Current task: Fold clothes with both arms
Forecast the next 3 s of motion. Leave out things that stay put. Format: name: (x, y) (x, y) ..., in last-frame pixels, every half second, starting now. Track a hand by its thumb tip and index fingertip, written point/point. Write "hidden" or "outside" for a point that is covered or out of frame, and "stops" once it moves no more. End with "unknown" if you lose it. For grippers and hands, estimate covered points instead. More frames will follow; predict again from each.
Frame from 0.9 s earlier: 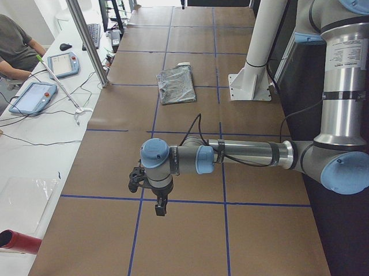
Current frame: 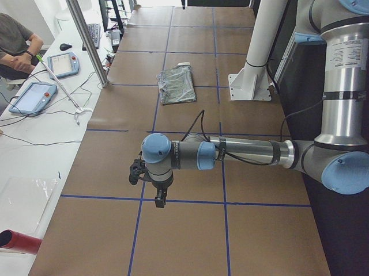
hand on the right: (12, 59)/(14, 67) (20, 61)/(22, 68) (20, 62)/(22, 69) (13, 61)/(16, 69) (6, 58)/(9, 66) outside outside

